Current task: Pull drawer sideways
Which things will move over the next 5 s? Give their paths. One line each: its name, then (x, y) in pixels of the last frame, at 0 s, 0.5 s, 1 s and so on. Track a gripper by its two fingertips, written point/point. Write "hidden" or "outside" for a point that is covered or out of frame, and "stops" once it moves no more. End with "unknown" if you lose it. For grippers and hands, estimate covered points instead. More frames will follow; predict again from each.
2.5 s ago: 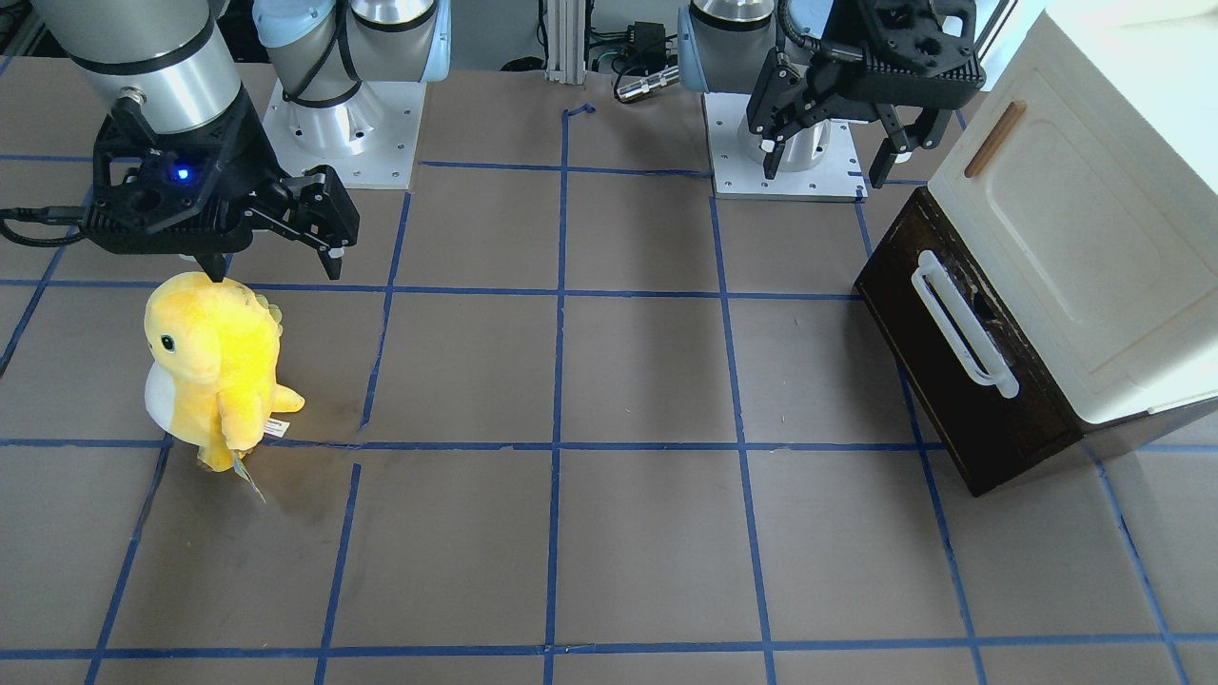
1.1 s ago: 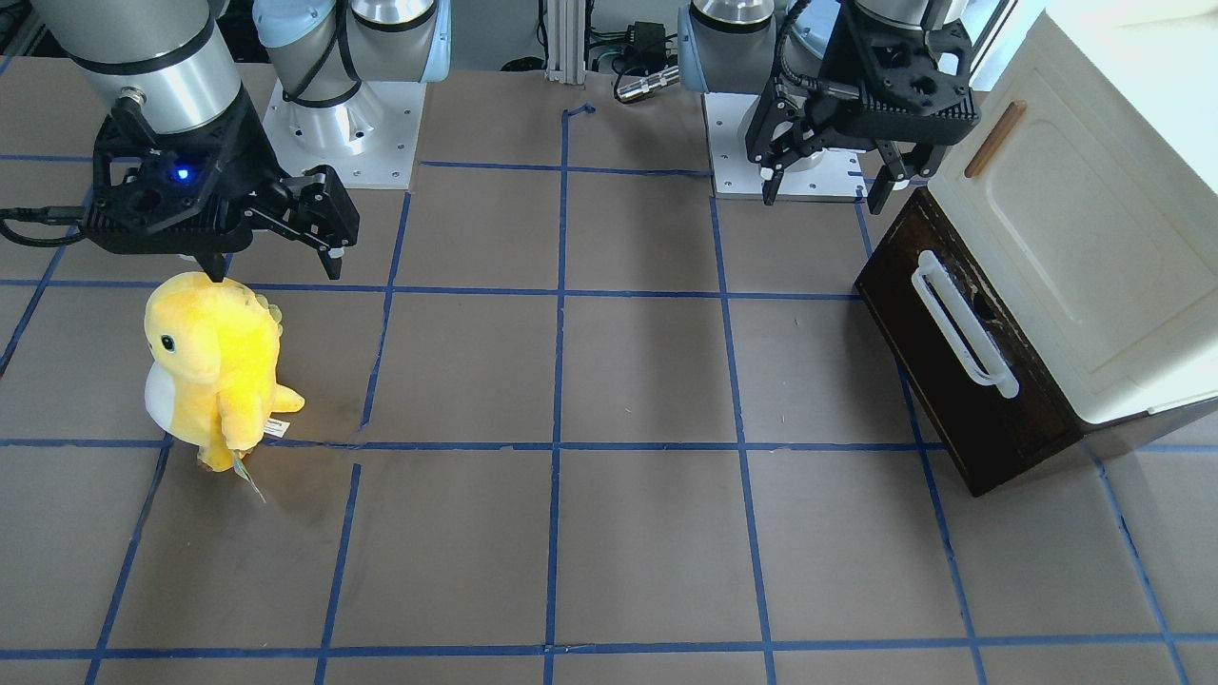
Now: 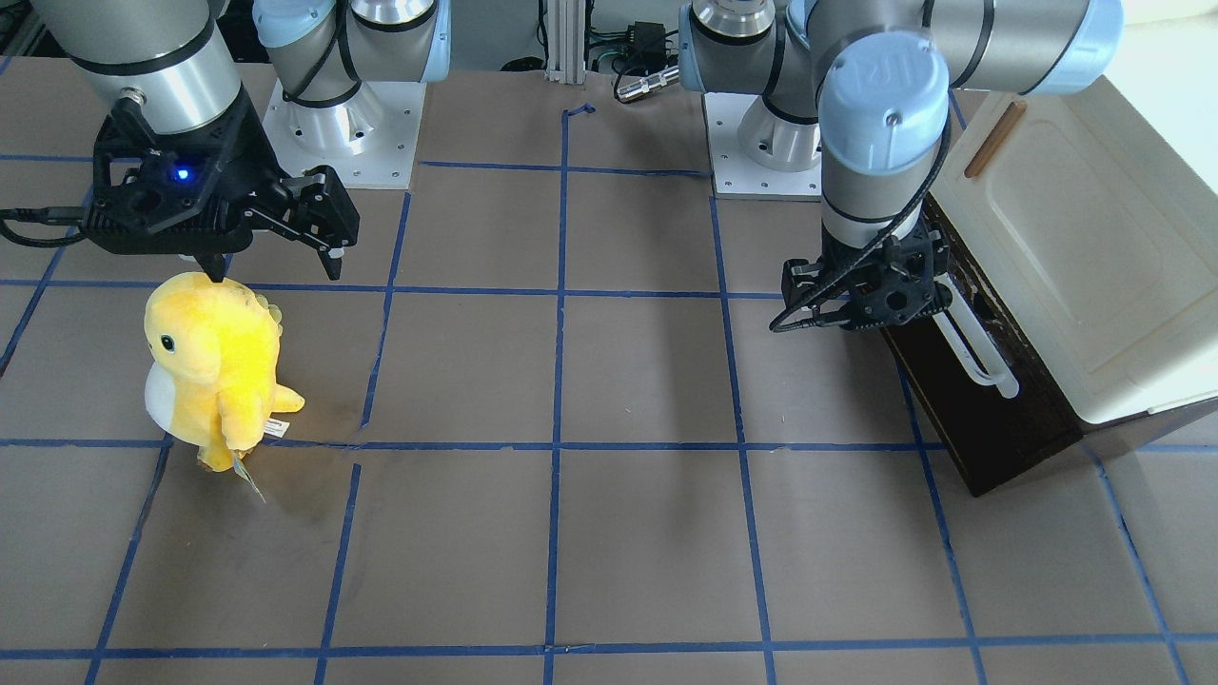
right gripper: (843, 323)/(933, 320) (893, 346)/(956, 312) (941, 366)/(978, 305) (957, 340)/(976, 308) (958, 337)/(975, 311) (959, 335)/(975, 313) (960, 335)/(976, 315) stops

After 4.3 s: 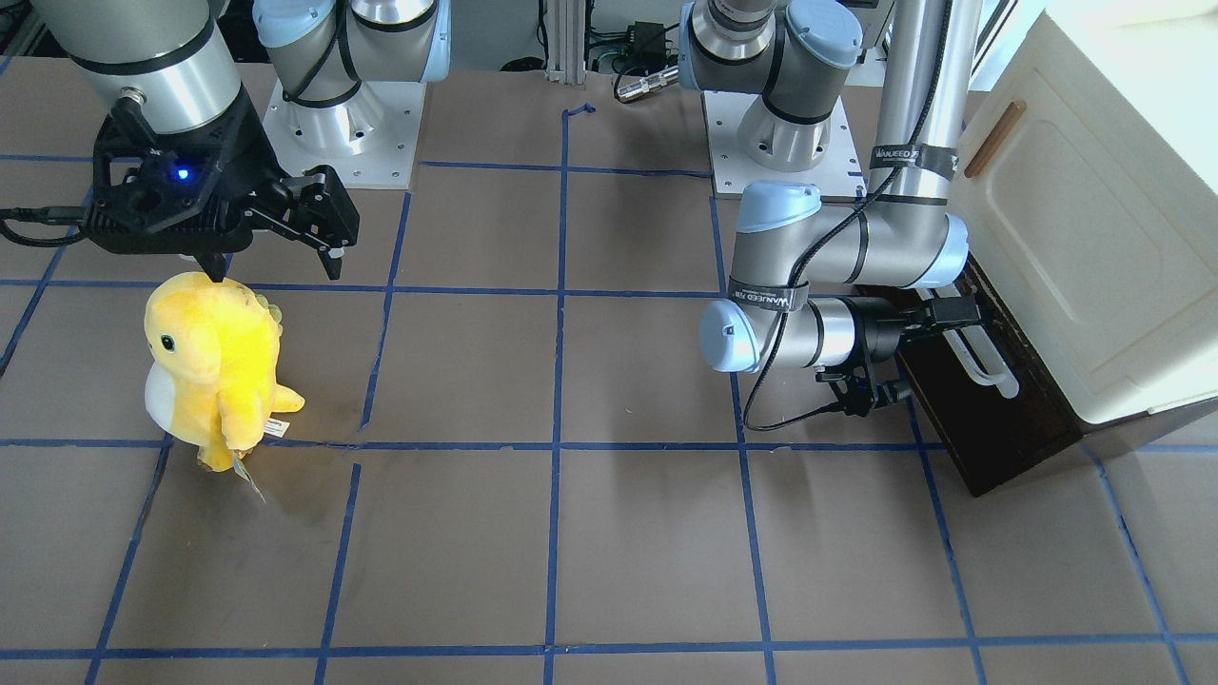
right gripper: (967, 333)/(984, 312) (968, 333)/(985, 314) (969, 333)/(986, 316) (969, 332)/(982, 319) (969, 332)/(979, 322) (969, 331)/(976, 324) (969, 332)/(975, 326) (968, 334)/(974, 328) (966, 336)/(971, 330) (963, 338)/(969, 333) (944, 343)/(950, 338)

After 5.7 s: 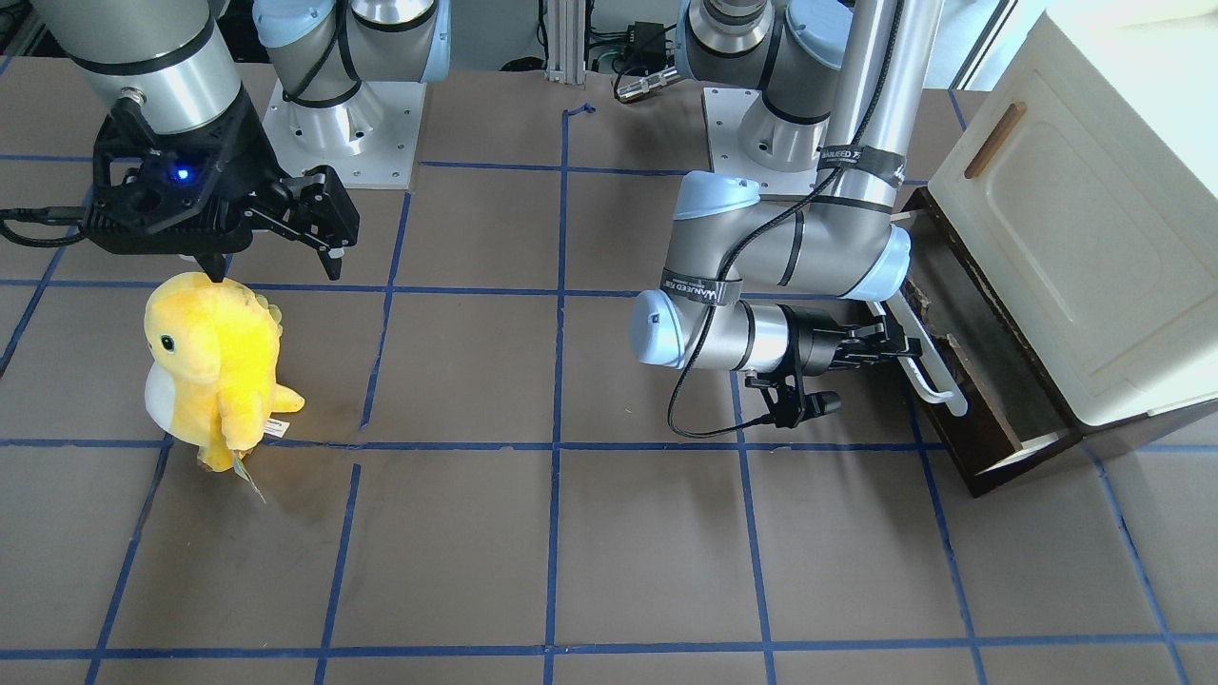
dark brown drawer with white handle: (993, 337) (980, 340) (972, 342) (965, 344) stops
right gripper: (915, 350)/(921, 344) (900, 352)/(906, 346) (891, 354)/(896, 348) (883, 354)/(889, 348) (882, 351)/(892, 341) (884, 346)/(898, 330) (873, 336)/(900, 316) (814, 301)/(882, 288) (755, 267)/(864, 259) (792, 245)/(903, 249) (811, 234)/(923, 244)

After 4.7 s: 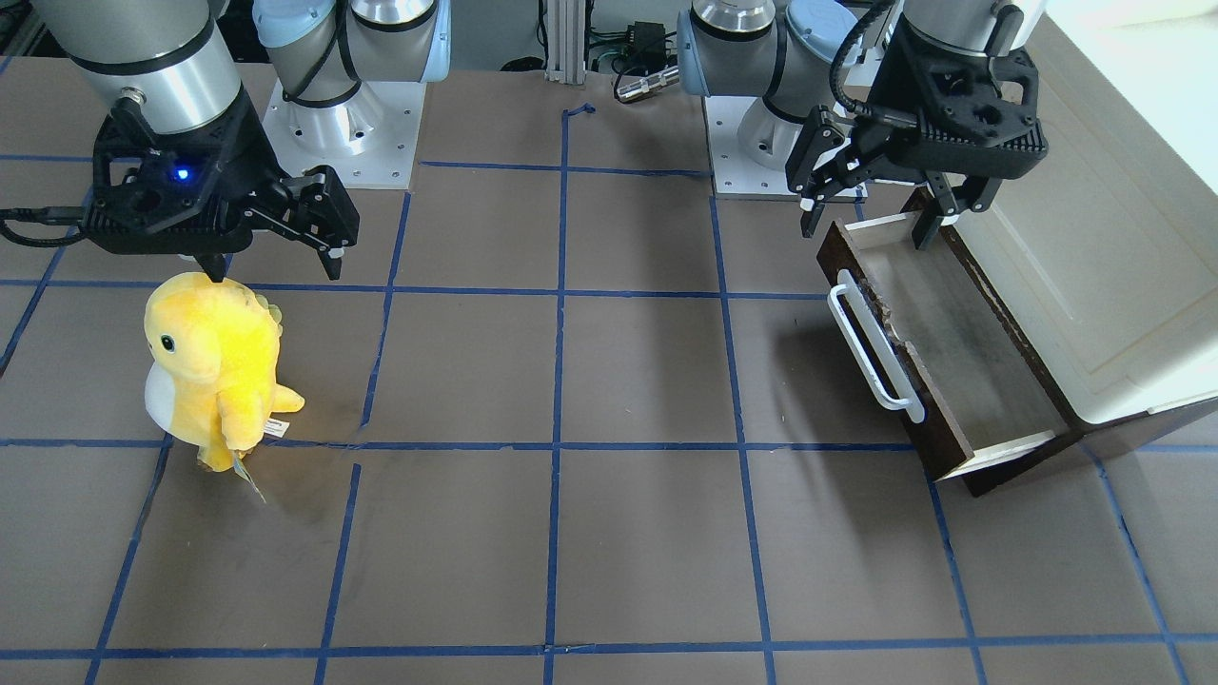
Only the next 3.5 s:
right gripper: (807, 236)/(919, 245) (814, 232)/(926, 242) (820, 229)/(932, 240) (818, 233)/(929, 243) (817, 236)/(927, 245) (818, 236)/(928, 245) (822, 236)/(932, 245) (838, 239)/(948, 241)

